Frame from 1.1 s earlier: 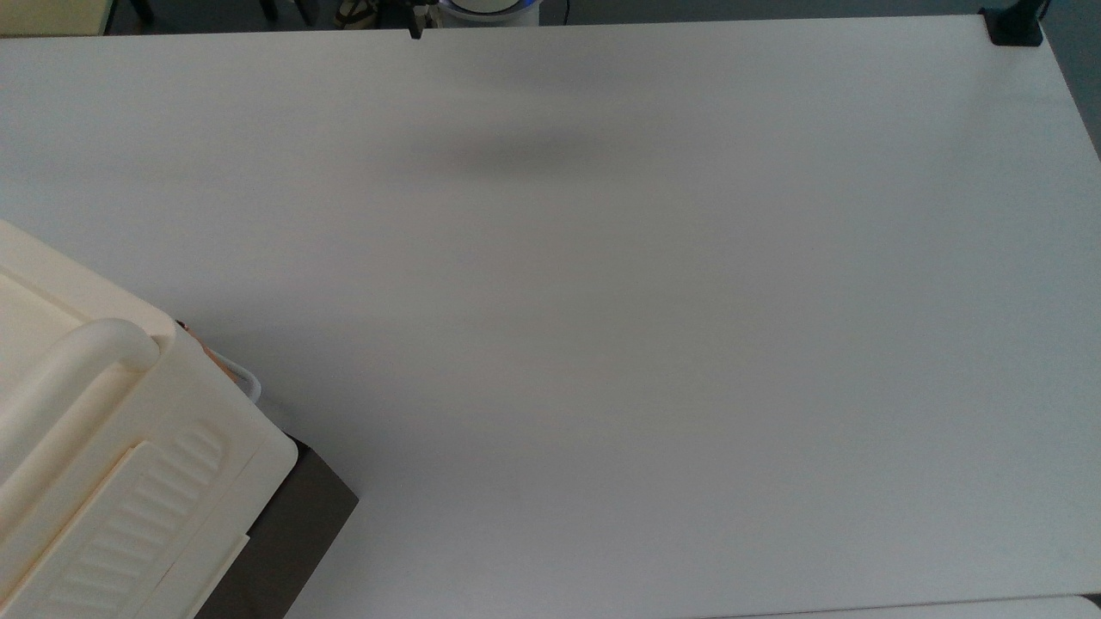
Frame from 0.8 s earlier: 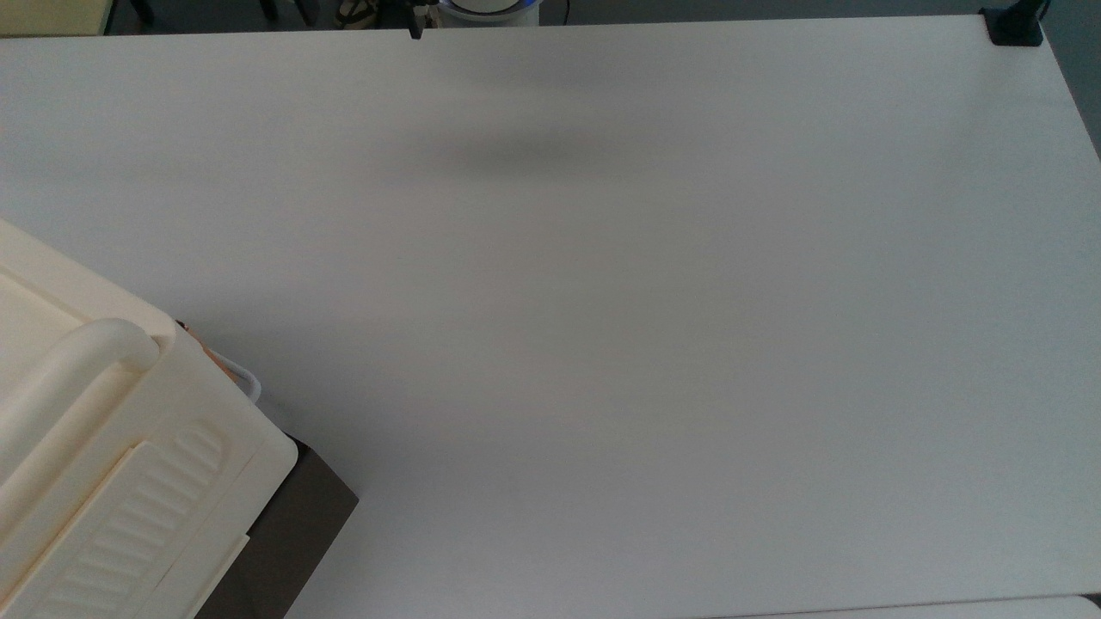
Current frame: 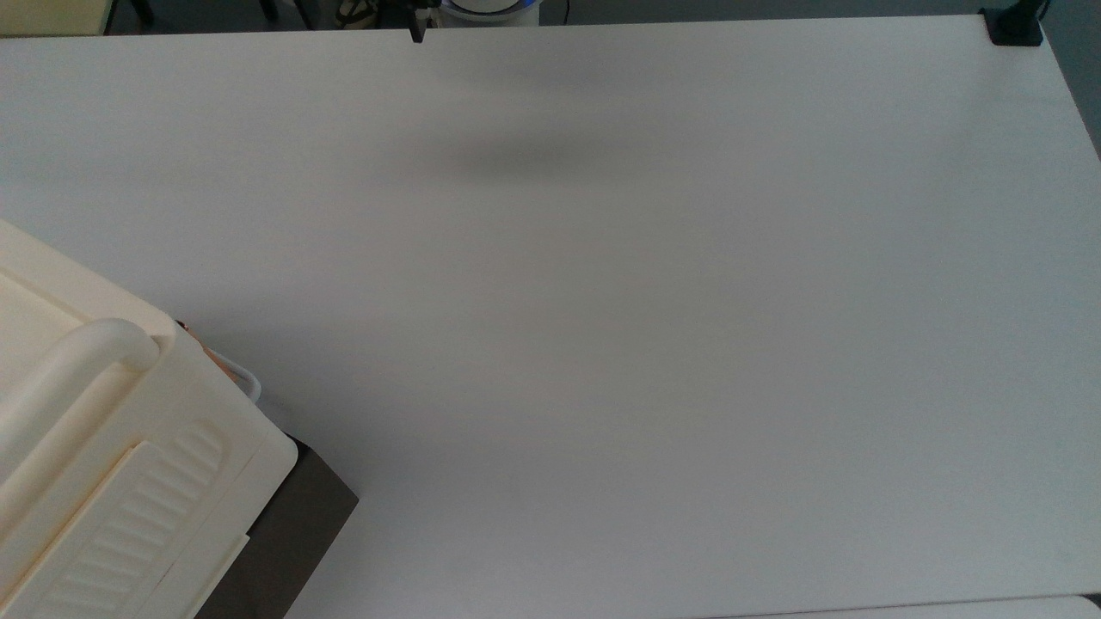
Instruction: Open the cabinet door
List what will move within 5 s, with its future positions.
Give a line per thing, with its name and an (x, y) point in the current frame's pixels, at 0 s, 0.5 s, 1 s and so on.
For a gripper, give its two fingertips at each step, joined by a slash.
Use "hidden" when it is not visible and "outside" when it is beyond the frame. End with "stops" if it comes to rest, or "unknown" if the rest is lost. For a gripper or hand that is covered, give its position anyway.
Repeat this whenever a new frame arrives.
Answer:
cream cabinet door with orange handle: (107, 289) (107, 289) (107, 289) (107, 289) (107, 289) (107, 289) (107, 289) (107, 289) (117, 277) (131, 234) (137, 177)
gripper: (324, 22)/(421, 33) (333, 28)/(431, 38) (323, 90)/(423, 99) (247, 184)/(354, 204) (209, 292)/(315, 329) (145, 322)/(231, 361) (164, 344)/(200, 361) (180, 347)/(197, 355) (210, 320)/(225, 327) (260, 239)/(275, 243) (360, 155)/(425, 165)

